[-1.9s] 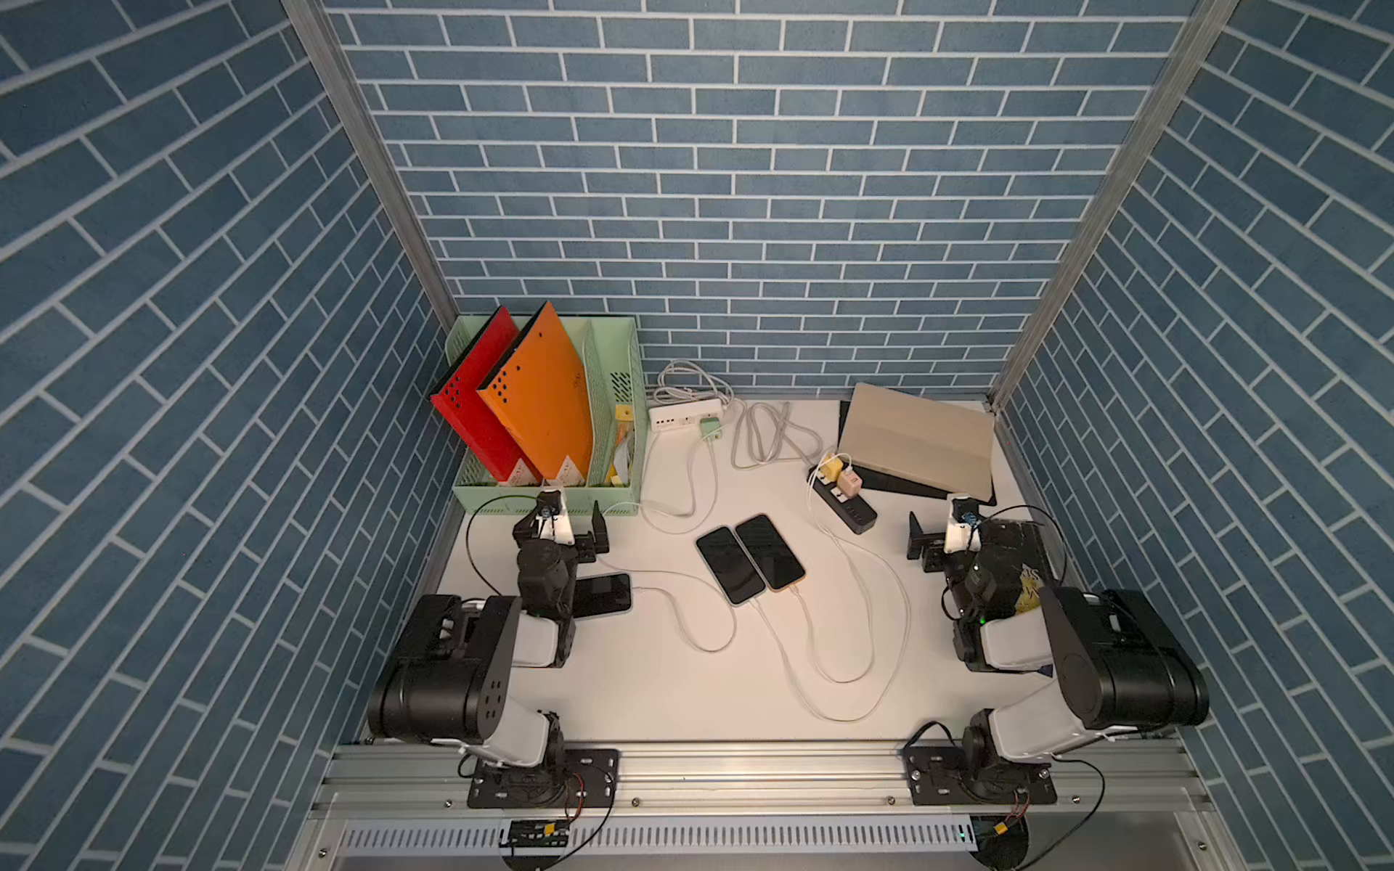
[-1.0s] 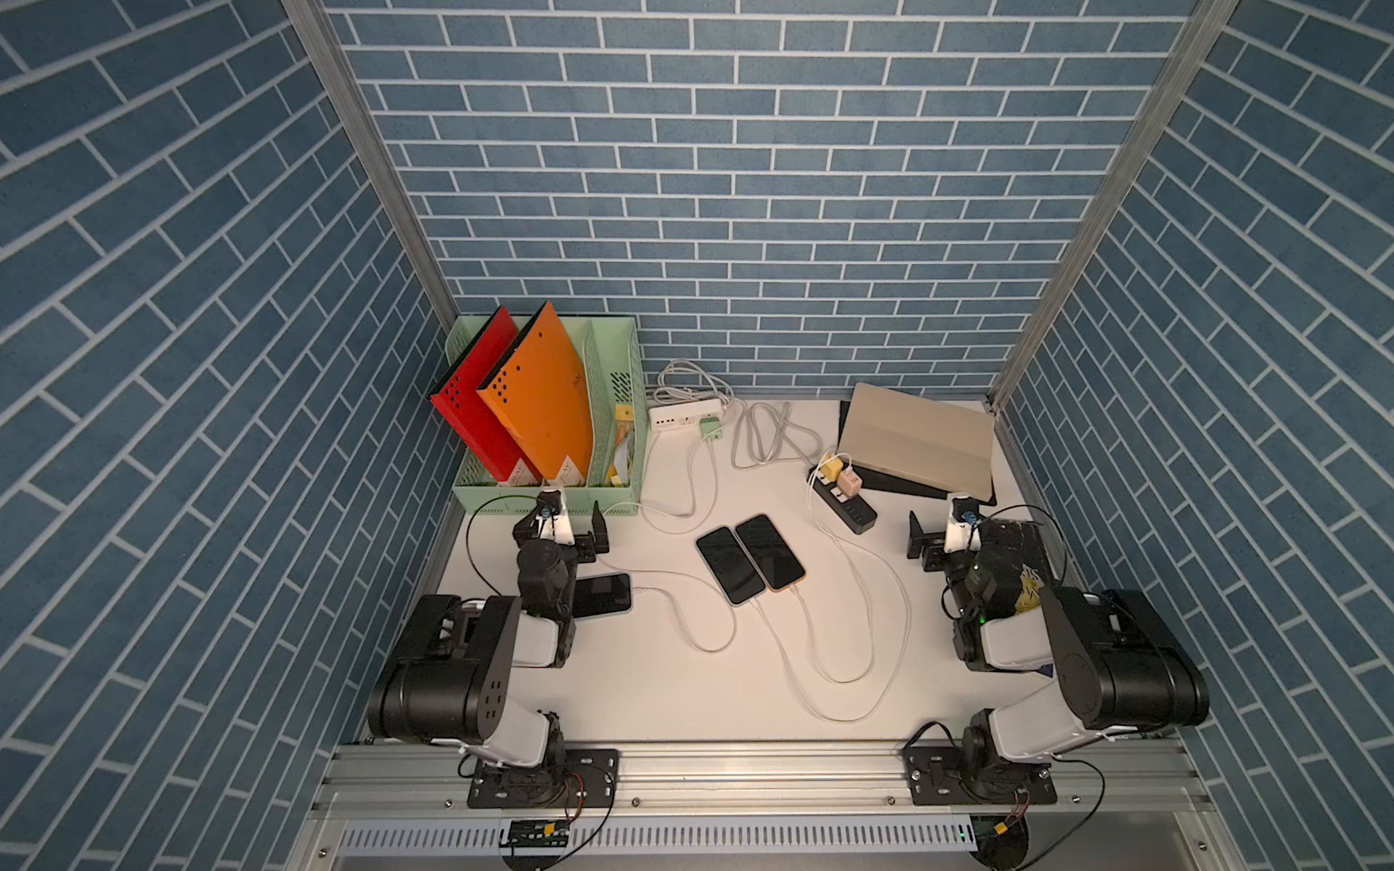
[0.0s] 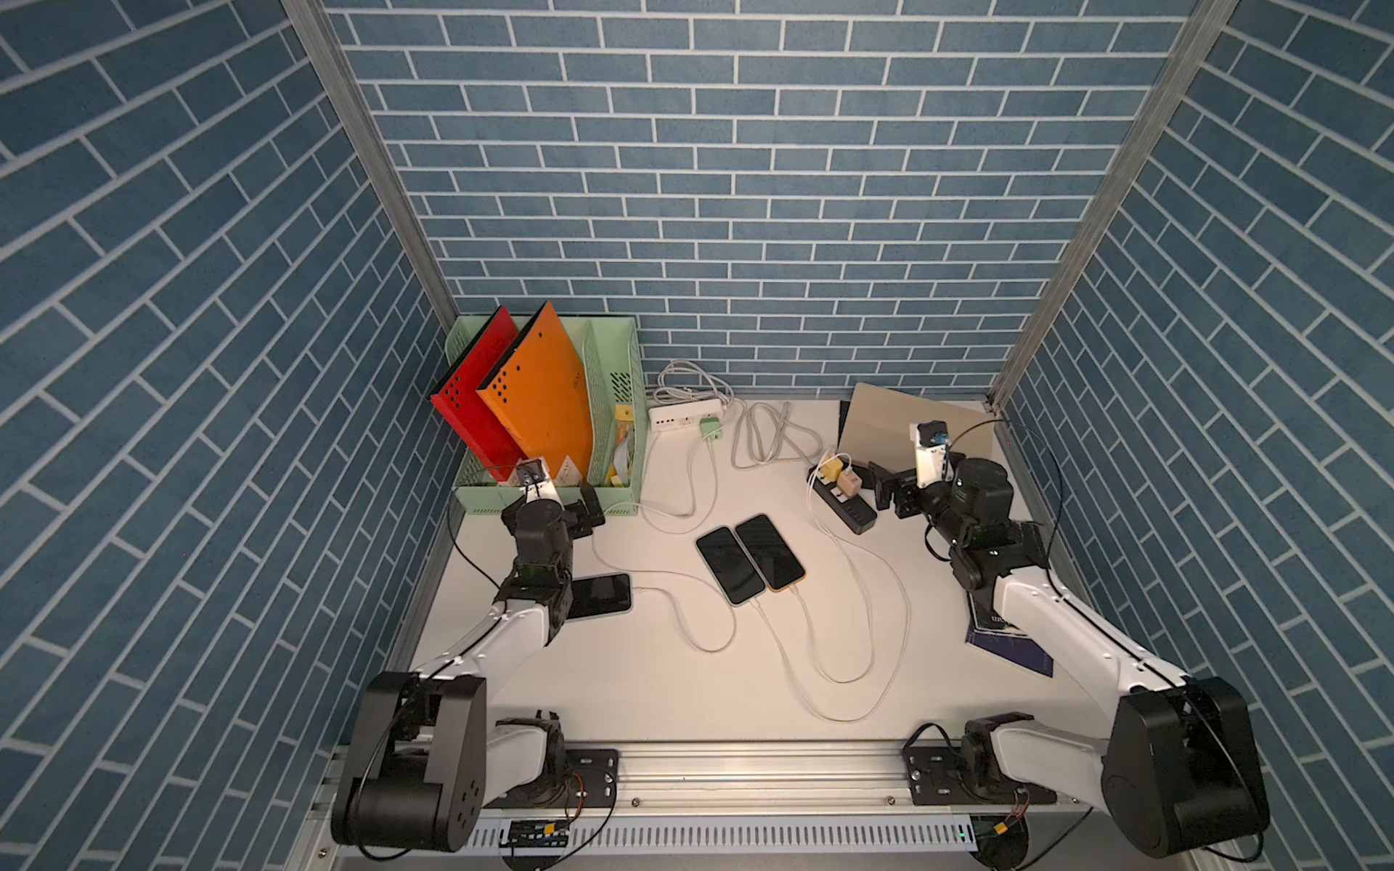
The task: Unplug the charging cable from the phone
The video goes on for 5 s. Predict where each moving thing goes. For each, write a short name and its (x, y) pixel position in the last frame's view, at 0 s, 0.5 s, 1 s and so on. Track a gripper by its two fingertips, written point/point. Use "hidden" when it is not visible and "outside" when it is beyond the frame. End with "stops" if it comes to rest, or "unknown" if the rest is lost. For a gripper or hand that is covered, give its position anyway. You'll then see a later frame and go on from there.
phone with orange case: (769, 551) (769, 551) (769, 551) (769, 551) (769, 551) (769, 549) (778, 542) (779, 536) (778, 532) (777, 527) (774, 516)
robot's left gripper: (530, 495)/(586, 482) (555, 482)/(610, 471) (549, 487)/(604, 473) (545, 491)/(600, 475) (541, 495)/(597, 479) (535, 495)/(592, 477) (536, 494)/(592, 476) (538, 495)/(593, 477) (532, 495)/(588, 475) (530, 495)/(587, 475) (549, 491)/(604, 477)
robot's right gripper: (869, 465)/(922, 452) (786, 519)/(830, 497) (766, 570)/(807, 540) (771, 593)/(809, 562) (770, 594)/(804, 566) (771, 589)/(802, 566) (776, 572)/(809, 553) (780, 570)/(814, 552) (758, 548)/(800, 526) (758, 538)/(792, 520) (759, 528)/(793, 512)

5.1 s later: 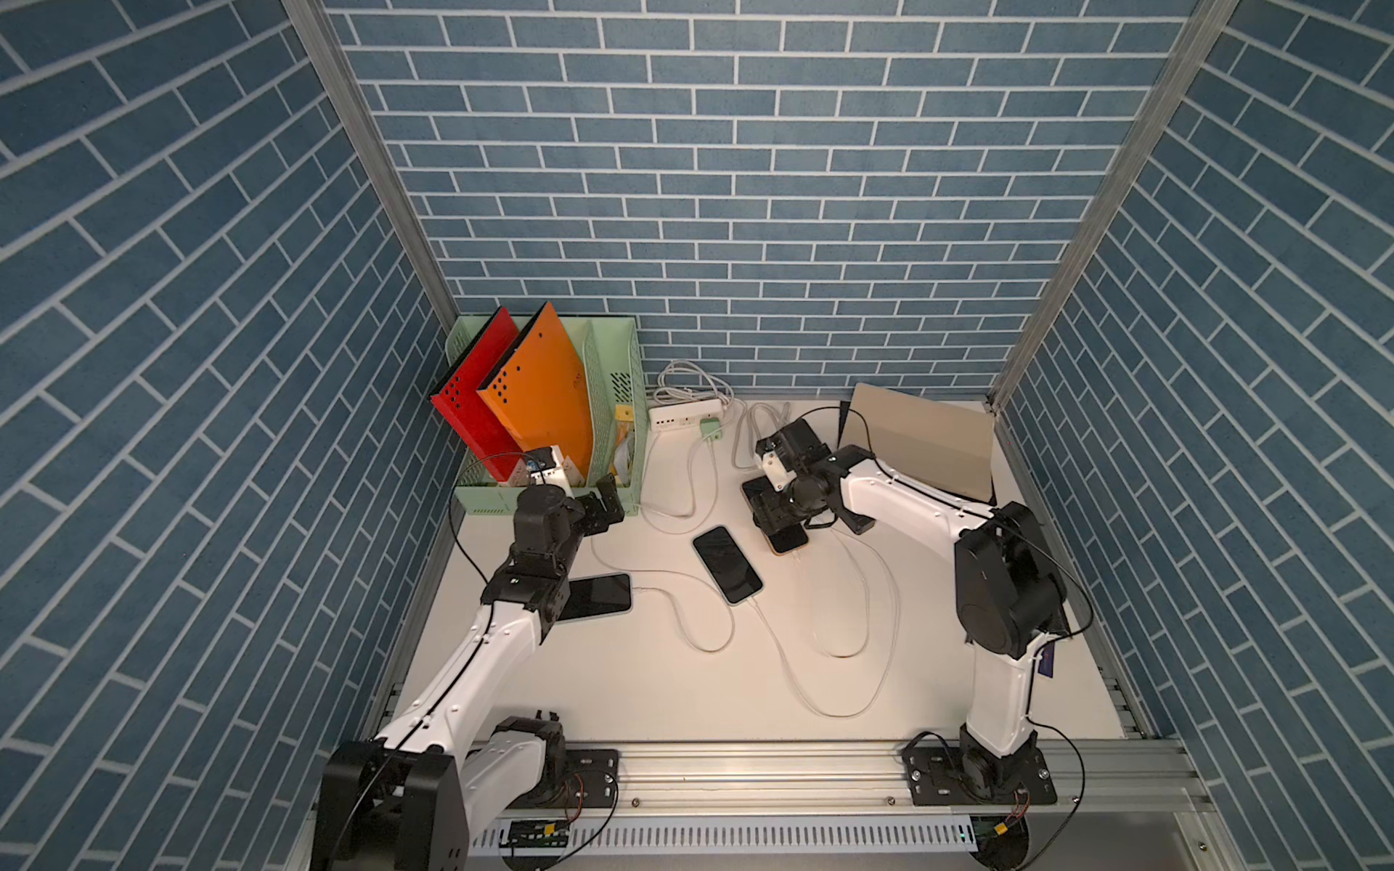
white charging cable: (839, 588) (839, 597) (826, 601) (814, 597) stops
robot's left gripper: (559, 489)/(613, 477) (626, 460)/(668, 458) (698, 474)/(720, 482) (741, 486)/(756, 506) (756, 498)/(769, 521) (757, 501)/(768, 524) (759, 504)/(768, 524) (758, 500)/(769, 520) (768, 497)/(777, 517) (765, 483)/(777, 503) (765, 483)/(777, 503)
robot's right gripper: (757, 521)/(791, 506) (764, 531)/(787, 528) (761, 526)/(770, 525) (769, 523)/(768, 514) (765, 531)/(761, 517) (764, 538)/(758, 521) (763, 540)/(757, 522) (764, 550)/(758, 528) (776, 573)/(775, 546) (786, 604)/(784, 580) (779, 592)/(779, 587)

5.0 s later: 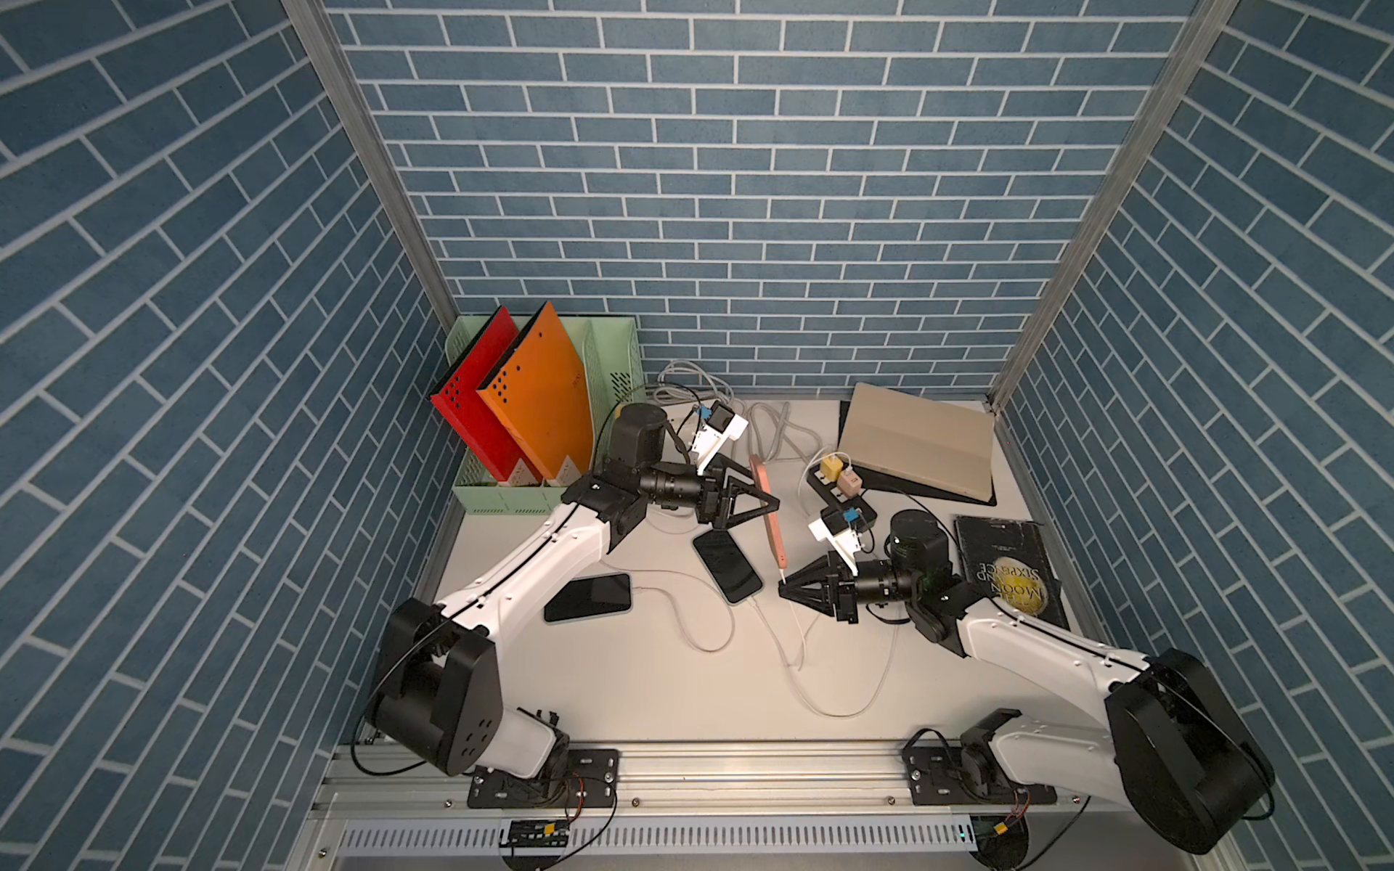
robot's right gripper: (779, 592)/(779, 587) (780, 590)/(780, 589) (782, 599)/(782, 598) (780, 580)/(781, 579) (815, 574)/(817, 574) (800, 556)/(824, 550) (785, 538)/(793, 514) (784, 539)/(775, 502) (772, 547)/(758, 508) stops

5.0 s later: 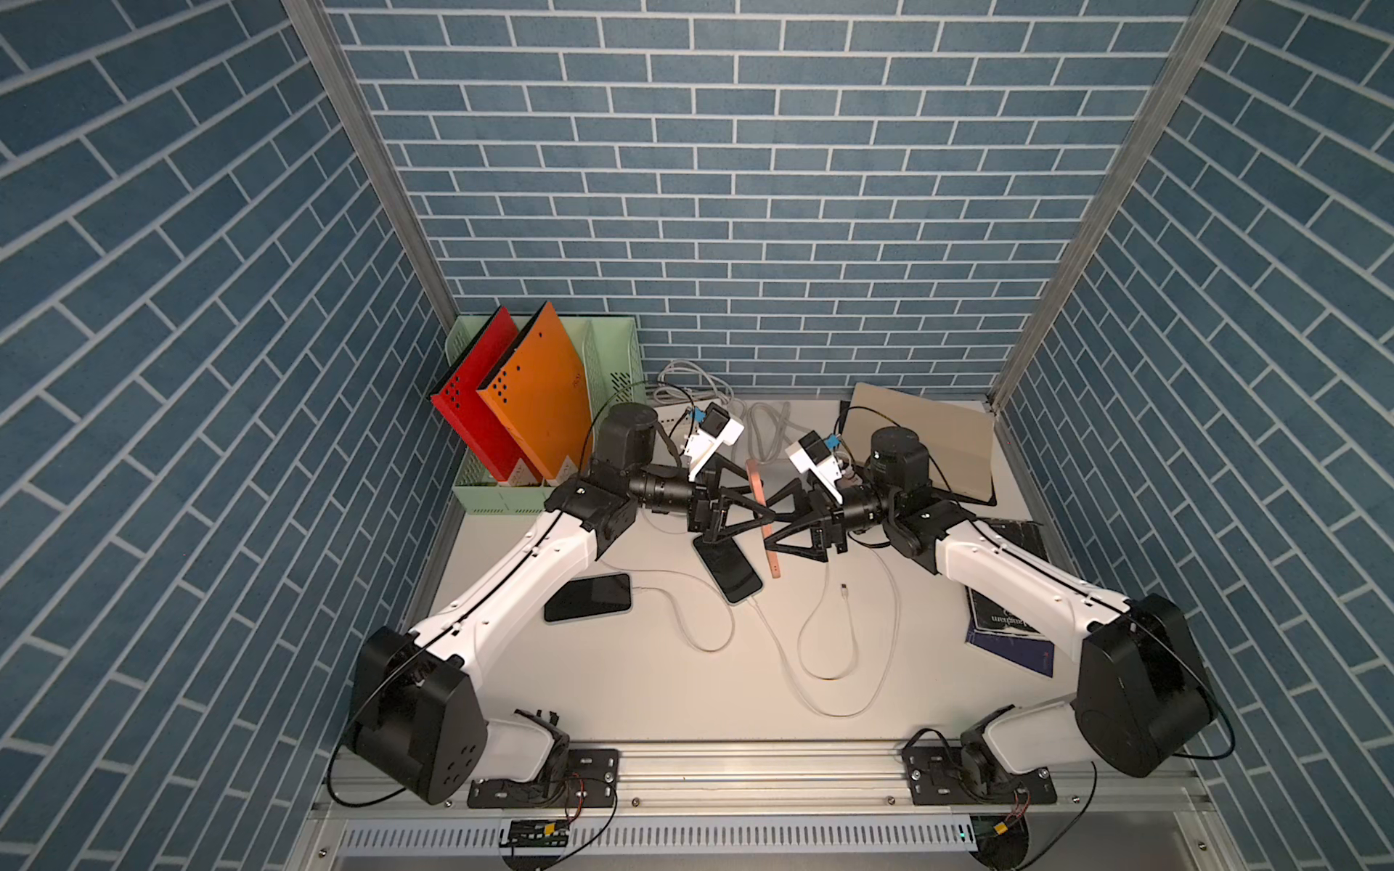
phone with orange case: (764, 523) (762, 520) (771, 526) (781, 531) (792, 545) stops
phone with pale green case: (728, 564) (728, 564) (728, 564) (728, 564) (728, 564) (728, 564) (728, 564) (728, 564) (728, 564) (729, 563) (740, 525)
robot's left gripper: (763, 486)/(773, 517) (713, 457)/(743, 489) (647, 444)/(697, 459) (638, 447)/(690, 454) (637, 448)/(689, 454) (630, 450)/(684, 454) (618, 456)/(673, 457) (614, 457)/(670, 457) (614, 457)/(669, 456) (614, 458)/(669, 457) (636, 461)/(687, 464)
robot's right gripper: (765, 543)/(754, 516) (761, 539)/(754, 513) (745, 514)/(763, 503) (753, 526)/(788, 518) (780, 563)/(817, 551) (778, 566)/(819, 551) (734, 559)/(779, 537) (702, 568)/(746, 543) (700, 574)/(740, 549) (703, 570)/(736, 549) (720, 525)/(753, 513)

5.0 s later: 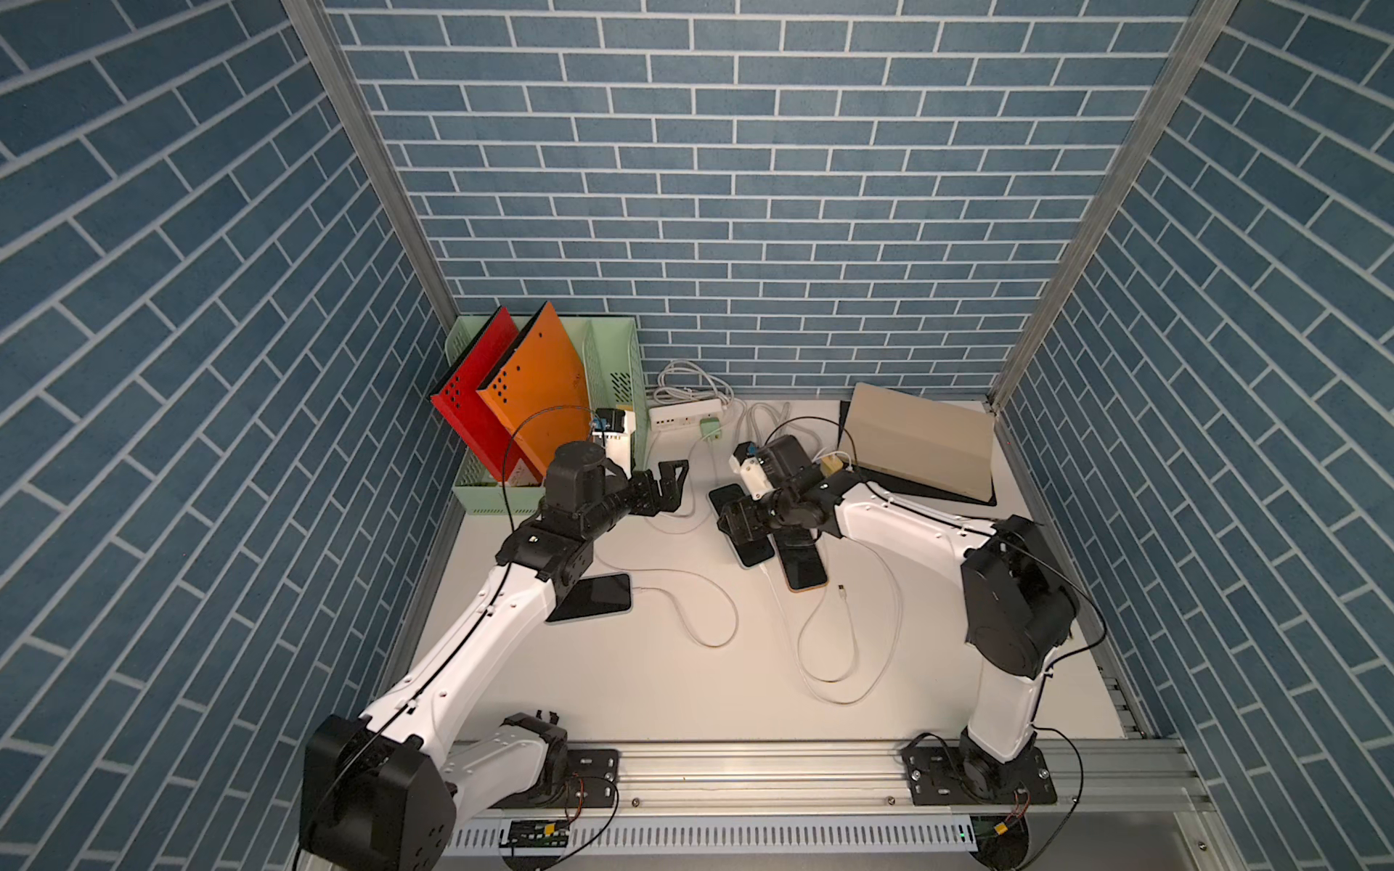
phone with pale green case: (740, 525) (754, 499) (764, 481) (754, 488) (746, 492) (743, 494) (741, 490) (736, 479) stops
white charging cable: (843, 618) (843, 608) (839, 601) (835, 605) (833, 607) (832, 608) (831, 605) stops
robot's left gripper: (636, 461)/(687, 464) (686, 462)/(724, 477) (720, 477)/(742, 501) (739, 487)/(756, 514) (745, 493)/(763, 520) (746, 496)/(761, 517) (745, 495)/(761, 517) (734, 479)/(754, 501) stops
robot's right gripper: (720, 525)/(753, 513) (742, 491)/(758, 489) (765, 474)/(752, 462) (760, 482)/(745, 469) (744, 488)/(733, 476) (744, 489)/(733, 474) (762, 498)/(748, 474) (772, 532)/(764, 508) (753, 557)/(751, 541) (743, 557)/(743, 555) (744, 561)/(744, 560)

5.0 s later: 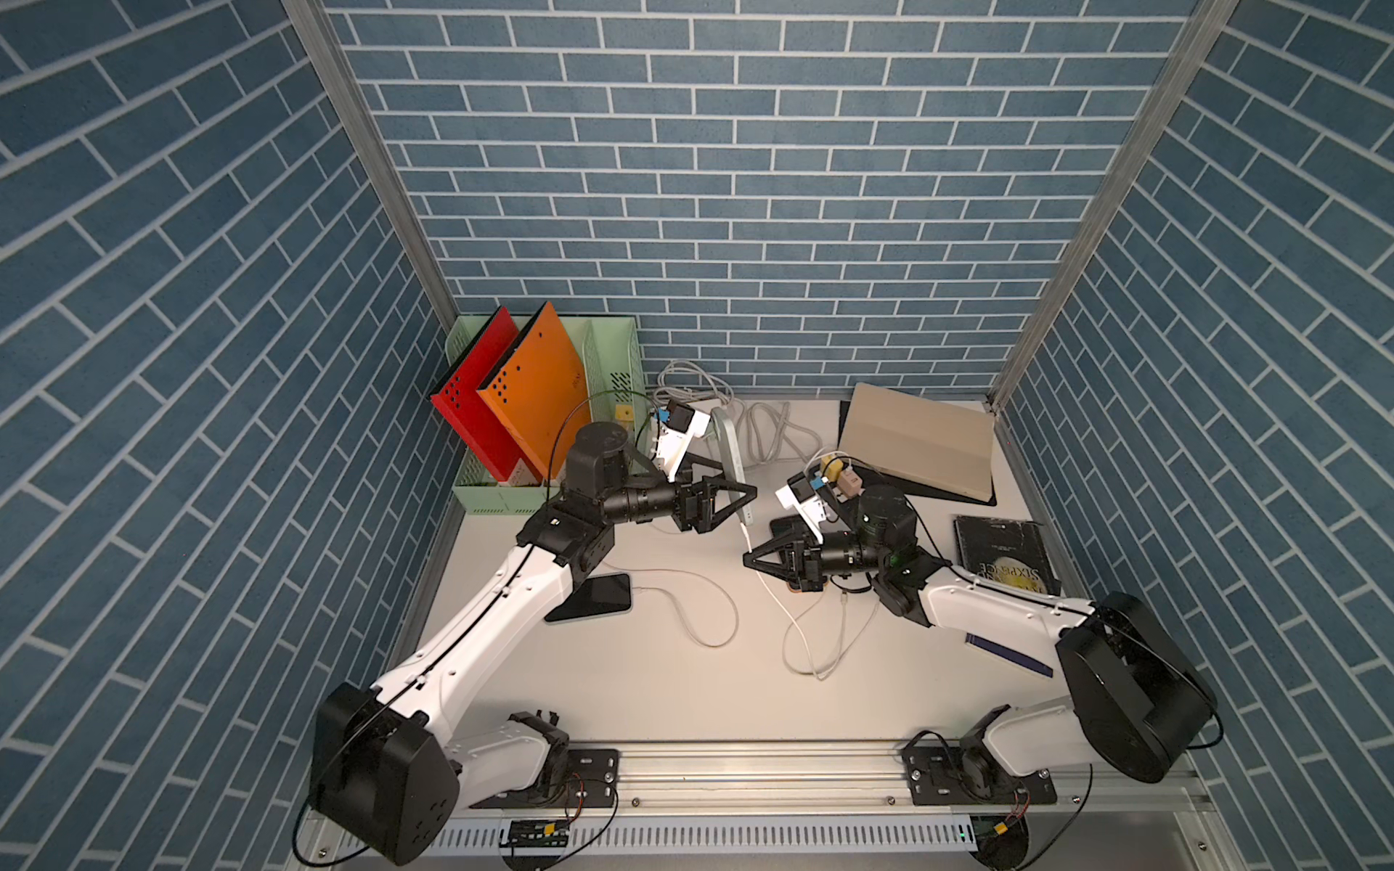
phone with pale green case: (736, 473) (734, 470) (734, 468) (733, 470) (738, 479) (746, 491) (752, 495) (753, 496) (751, 499) (748, 514) (745, 527)
white charging cable: (826, 597) (822, 603) (817, 605) (810, 621) stops
robot's left gripper: (733, 470)/(755, 491) (730, 468)/(752, 488) (729, 467)/(752, 488) (730, 468)/(752, 488) (737, 477)/(754, 500) (751, 492)/(765, 516) (756, 495)/(770, 519) (757, 495)/(771, 519) (749, 490)/(770, 523) (676, 462)/(725, 483) (642, 464)/(698, 473)
robot's right gripper: (744, 561)/(744, 560) (744, 573)/(744, 572) (744, 563)/(749, 562) (750, 546)/(764, 542) (759, 502)/(768, 484) (769, 492)/(758, 463) (755, 489)/(741, 459) (751, 486)/(740, 464) (748, 486)/(738, 466) (726, 469)/(748, 463) (721, 528)/(757, 520)

